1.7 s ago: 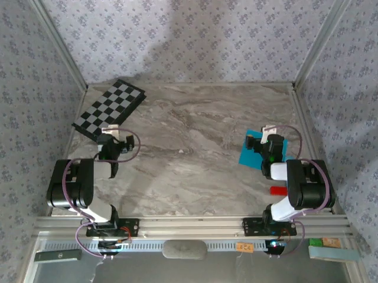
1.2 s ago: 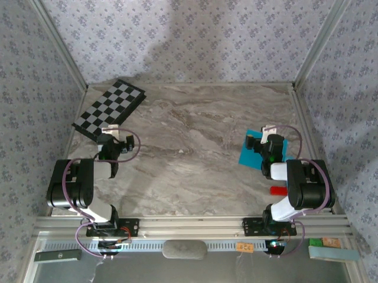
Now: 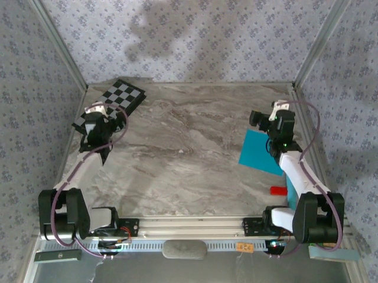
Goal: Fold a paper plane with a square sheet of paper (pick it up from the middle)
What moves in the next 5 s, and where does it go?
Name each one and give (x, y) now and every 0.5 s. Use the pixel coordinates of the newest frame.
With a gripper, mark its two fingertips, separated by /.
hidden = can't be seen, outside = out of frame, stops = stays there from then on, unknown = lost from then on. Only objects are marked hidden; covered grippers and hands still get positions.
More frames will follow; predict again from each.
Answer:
teal square sheet of paper: (263, 152) (263, 152) (262, 152) (232, 152) (206, 154) (206, 154) (206, 154) (187, 168) stops
robot's left gripper: (100, 119)/(120, 113) (122, 123)/(137, 115) (133, 127)/(149, 119) (137, 130)/(152, 121) (146, 131)/(163, 124) (183, 144)/(202, 146) (191, 149)/(207, 150) (169, 161)/(187, 166) (175, 162)/(194, 165) (177, 162)/(193, 166) (179, 163)/(191, 165)
robot's right gripper: (256, 112)/(277, 116) (256, 133)/(272, 144) (252, 138)/(268, 149) (218, 139)/(235, 150) (200, 132)/(216, 142) (239, 129)/(255, 141) (239, 131)/(255, 142) stops

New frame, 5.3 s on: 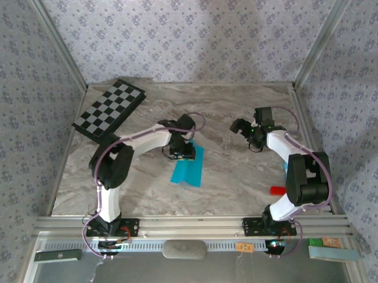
teal square sheet of paper: (189, 164) (199, 150) (196, 154) (194, 155) (193, 155) (190, 155) (188, 154) (186, 155) stops
robot's left gripper: (185, 159)/(191, 159) (194, 146)/(198, 144) (190, 151)/(193, 149) (185, 154)/(191, 151) (178, 157)/(191, 154) (179, 158)/(189, 156) (175, 156)/(184, 155) (175, 158)/(184, 157) stops
robot's right gripper: (234, 129)/(249, 139) (214, 133)/(224, 139) (202, 150)/(205, 152) (201, 153)/(203, 153) (201, 152)/(203, 153) (201, 149)/(204, 150) stops

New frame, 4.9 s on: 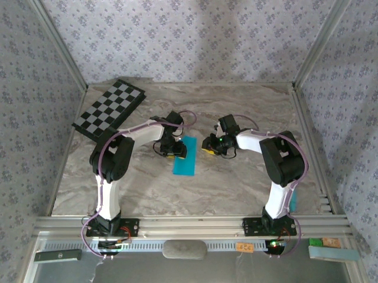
robot's left gripper: (175, 158)/(183, 158) (174, 158)/(183, 158) (174, 158)/(183, 159) (174, 159)/(183, 159) (174, 158)/(183, 159) (171, 148)/(181, 147) (187, 151)/(189, 150) (182, 158)/(184, 157) (170, 156)/(172, 156) (179, 153)/(181, 152) (172, 150)/(174, 149)
robot's right gripper: (203, 148)/(207, 150) (199, 149)/(202, 151) (192, 151)/(195, 152) (191, 152)/(194, 153) (193, 154)/(194, 155) stops

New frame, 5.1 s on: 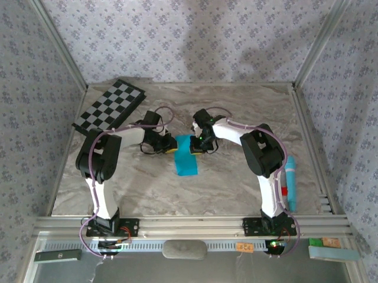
robot's left gripper: (176, 150)/(177, 149) (178, 146)/(180, 145) (176, 142)/(177, 141) (174, 140)/(175, 139) (166, 134)/(168, 133) (179, 146)/(181, 145) (179, 145)/(180, 145) (180, 145)/(181, 144) (185, 155)/(187, 154) (184, 161)/(185, 160) (185, 160)/(187, 159)
robot's right gripper: (194, 154)/(195, 154) (194, 154)/(195, 154) (195, 152)/(196, 152) (195, 152)/(196, 152) (195, 151)/(196, 151) stops

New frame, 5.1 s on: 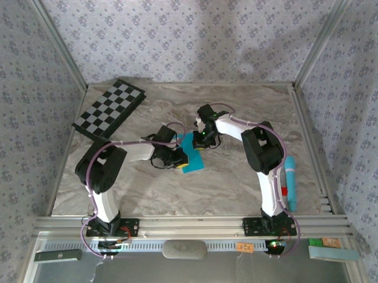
robot's left gripper: (186, 164)/(188, 163) (177, 172)/(178, 171) (185, 168)/(187, 167) (173, 167)/(176, 166) (180, 148)/(184, 145) (179, 145)/(182, 143) (179, 146)/(181, 144) (178, 146)/(180, 144) (178, 146)/(180, 144) (179, 146)/(181, 144) (181, 146)/(184, 143)
robot's right gripper: (196, 149)/(196, 149) (196, 149)/(196, 149) (196, 149)/(196, 149) (196, 148)/(196, 148) (203, 142)/(209, 145) (201, 151)/(209, 155) (199, 153)/(206, 156) (195, 157)/(202, 160) (193, 160)/(199, 162) (195, 160)/(198, 162) (201, 162)/(201, 162)

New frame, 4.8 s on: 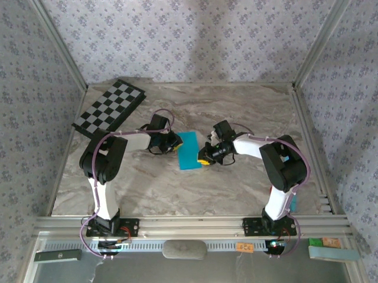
robot's left gripper: (179, 146)/(181, 144) (184, 139)/(187, 137) (183, 143)/(185, 142) stops
robot's right gripper: (198, 160)/(199, 161) (204, 162)/(204, 162) (203, 159)/(203, 159) (193, 153)/(193, 153) stops

